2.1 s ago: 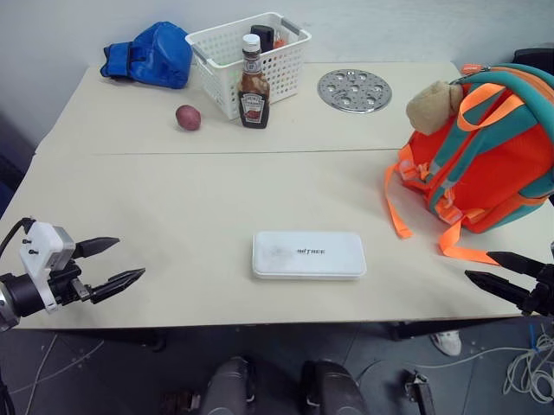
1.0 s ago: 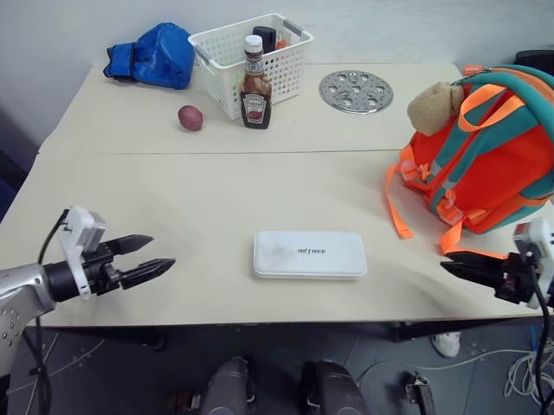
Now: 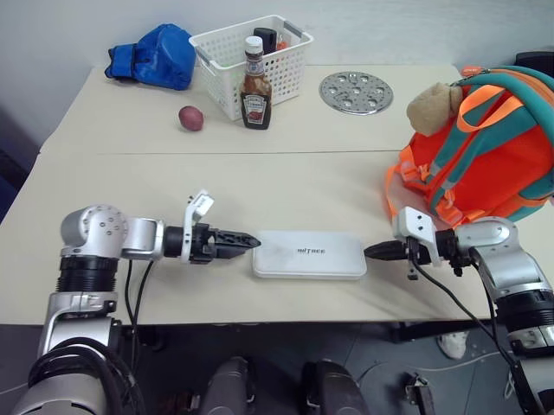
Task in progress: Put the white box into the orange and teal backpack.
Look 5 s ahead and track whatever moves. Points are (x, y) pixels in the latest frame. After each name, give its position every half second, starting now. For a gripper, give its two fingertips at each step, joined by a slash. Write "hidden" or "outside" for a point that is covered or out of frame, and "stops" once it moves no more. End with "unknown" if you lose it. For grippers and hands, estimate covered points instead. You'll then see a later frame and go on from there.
white box: (309, 254) (310, 249) (308, 240) (265, 199) (236, 158) (228, 150) (216, 139) (217, 124) (240, 131) (272, 149) (303, 168)
orange and teal backpack: (487, 149) (487, 149) (487, 149) (487, 149) (487, 149) (486, 145) (432, 159) (388, 182) (391, 193) (404, 199) (418, 205)
beige plush zipper charm: (433, 107) (433, 107) (433, 107) (433, 107) (433, 107) (430, 104) (368, 139) (322, 183) (321, 196) (328, 197) (334, 199)
left gripper: (261, 243)/(248, 251) (285, 242)/(274, 246) (296, 235)/(287, 238) (255, 202)/(249, 206) (228, 169)/(223, 176) (222, 162)/(217, 169) (210, 150)/(206, 158) (204, 140)/(199, 147) (223, 147)/(218, 151) (256, 163)/(252, 159) (289, 178)/(286, 168)
right gripper: (364, 253)/(364, 251) (361, 254)/(361, 251) (360, 254)/(360, 252) (430, 219)/(408, 221) (450, 175)/(416, 174) (424, 157)/(401, 149) (392, 190)/(382, 190) (373, 236)/(367, 242) (371, 253)/(365, 260) (368, 259)/(362, 266) (365, 265)/(359, 272)

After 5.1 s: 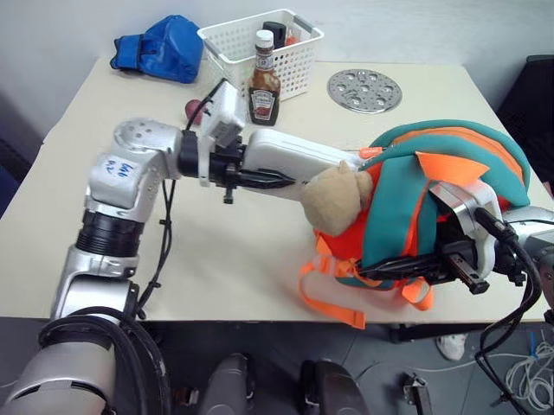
white box: (309, 171) (320, 179) (342, 191) (374, 193) hidden hidden hidden hidden hidden hidden hidden
orange and teal backpack: (421, 206) (415, 209) (411, 211) (397, 207) (384, 199) (381, 195) (380, 196) (379, 197) (376, 197) stops
beige plush zipper charm: (335, 199) (328, 206) (322, 208) (313, 210) (305, 208) (299, 196) (291, 183) (283, 171) (271, 184) (259, 201) (247, 217)
left gripper: (296, 181)/(293, 169) (305, 189)/(302, 176) (326, 198)/(323, 184) (343, 198)/(344, 178) (308, 195)/(311, 159) (274, 188)/(273, 141) (269, 182)/(262, 132) (263, 176)/(251, 124) (264, 192)/(256, 153) (257, 203)/(255, 177) (250, 214)/(253, 201)
right gripper: (364, 266)/(358, 273) (366, 272)/(360, 280) (367, 276)/(360, 283) (360, 271)/(353, 278) (347, 259)/(340, 265) (337, 252)/(330, 257) (336, 254)/(329, 259) (335, 255)/(328, 260) stops

